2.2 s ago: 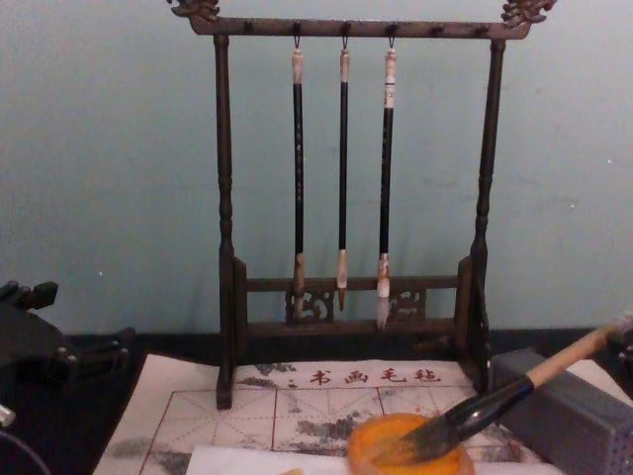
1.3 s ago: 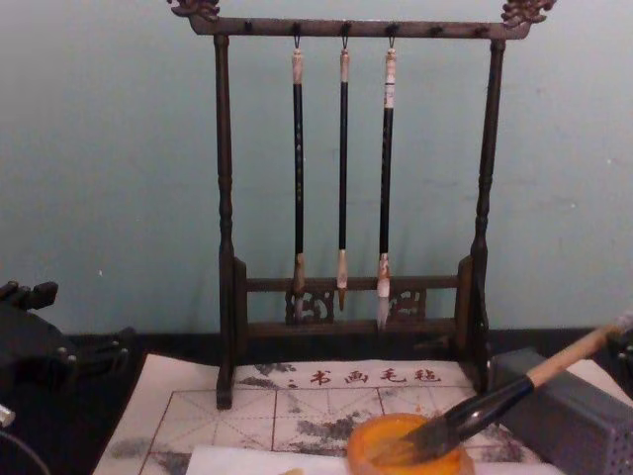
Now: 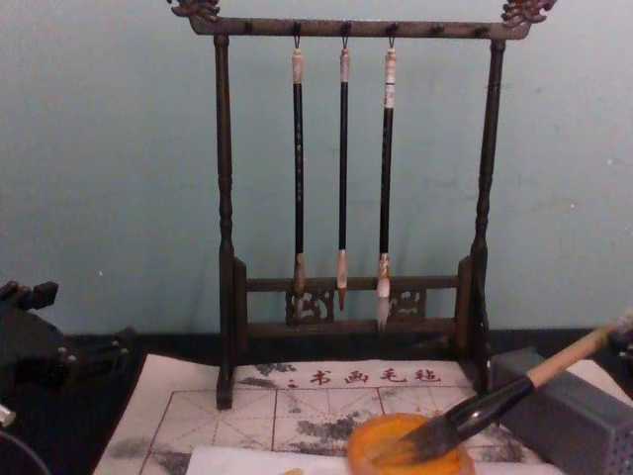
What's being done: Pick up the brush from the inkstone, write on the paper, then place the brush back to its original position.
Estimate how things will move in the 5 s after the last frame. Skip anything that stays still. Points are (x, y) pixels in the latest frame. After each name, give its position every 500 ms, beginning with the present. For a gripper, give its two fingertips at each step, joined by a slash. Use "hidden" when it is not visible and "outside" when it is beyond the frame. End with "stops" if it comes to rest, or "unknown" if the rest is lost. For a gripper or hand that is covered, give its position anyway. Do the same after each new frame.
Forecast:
robot's right gripper: (616, 336)/outside (631, 317)/outside (631, 313)/outside (620, 319)/outside (617, 306)/outside (603, 295)/(626, 352) (592, 295)/(612, 354) (593, 296)/(612, 355) (593, 296)/(613, 355) (593, 300)/(611, 351) (598, 314)/(606, 338)

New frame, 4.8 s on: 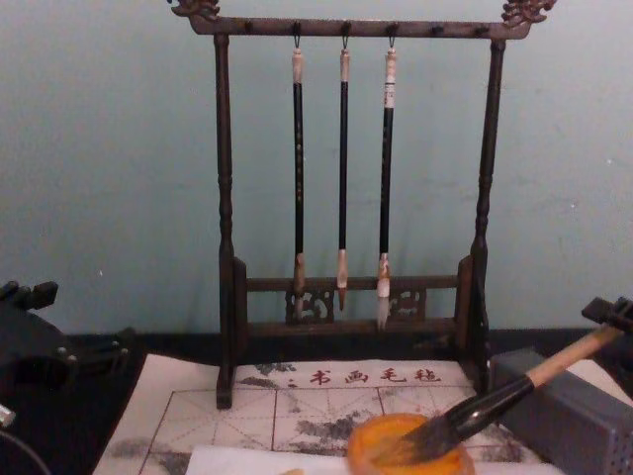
large calligraphy brush with wooden handle: (502, 397) (503, 396) (504, 395) (505, 393) (503, 369) (480, 346) (430, 346) (386, 366) (361, 392) (335, 423) (312, 442)
robot's right gripper: (595, 307)/(607, 344) (602, 321)/(606, 333) (602, 321)/(606, 333) (605, 318)/(608, 331) (609, 299)/(611, 313) (582, 275)/(584, 288) (528, 257)/(530, 269) (467, 269)/(469, 280) (436, 284)/(439, 295) (404, 302)/(407, 312) (376, 311)/(380, 321)

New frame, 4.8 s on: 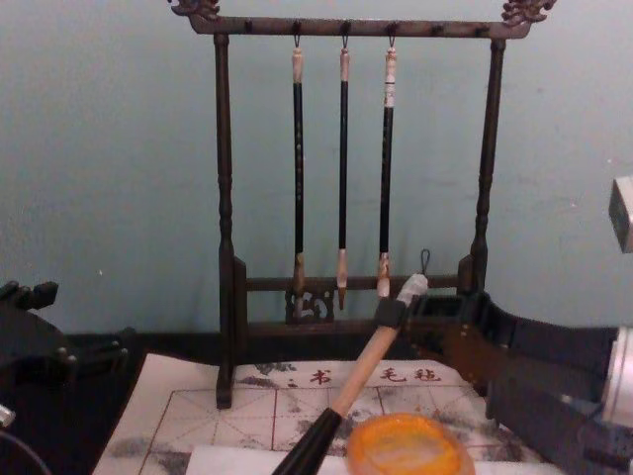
large calligraphy brush with wooden handle: (320, 436) (299, 450) (294, 462) (302, 459) (319, 446) (343, 426) (363, 403) (379, 381) (399, 364) (426, 351) (460, 345)
robot's right gripper: (385, 309)/(389, 319) (362, 317)/(367, 326) (354, 331)/(359, 340) (361, 330)/(366, 338) (379, 325)/(385, 333) (406, 311)/(411, 320) (430, 290)/(434, 299) (446, 275)/(450, 285) (476, 261)/(481, 271) (499, 255)/(505, 265) (546, 250)/(551, 261)

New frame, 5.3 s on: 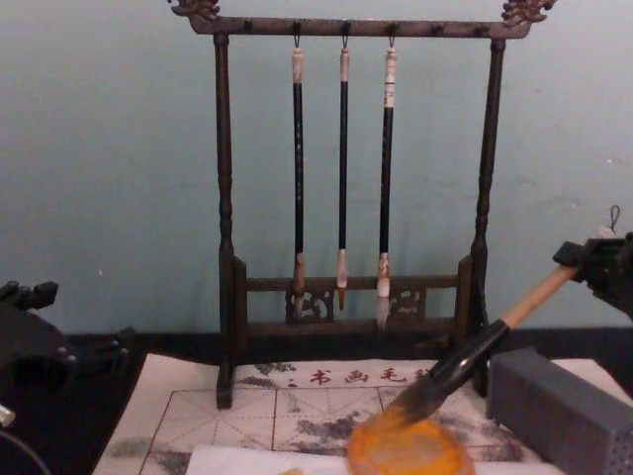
large calligraphy brush with wooden handle: (481, 346) (493, 363) (488, 380) (487, 386) (492, 389) stops
robot's right gripper: (566, 252)/(571, 263) (577, 267)/(583, 278) (571, 287)/(577, 298) (570, 299)/(576, 310) (577, 309)/(583, 320) (579, 310)/(585, 322) (578, 309)/(584, 322) (569, 296)/(588, 332) (565, 285)/(595, 343) (565, 285)/(595, 343) (580, 288)/(616, 342)

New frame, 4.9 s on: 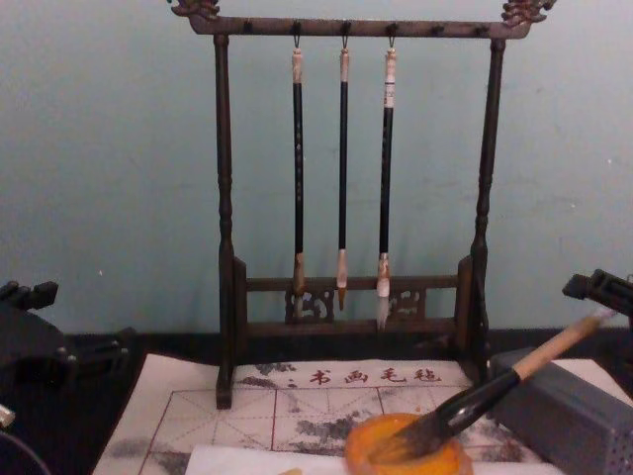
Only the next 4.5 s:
robot's right gripper: (574, 284)/(607, 341) (609, 294)/outside (631, 353)/outside outside stops

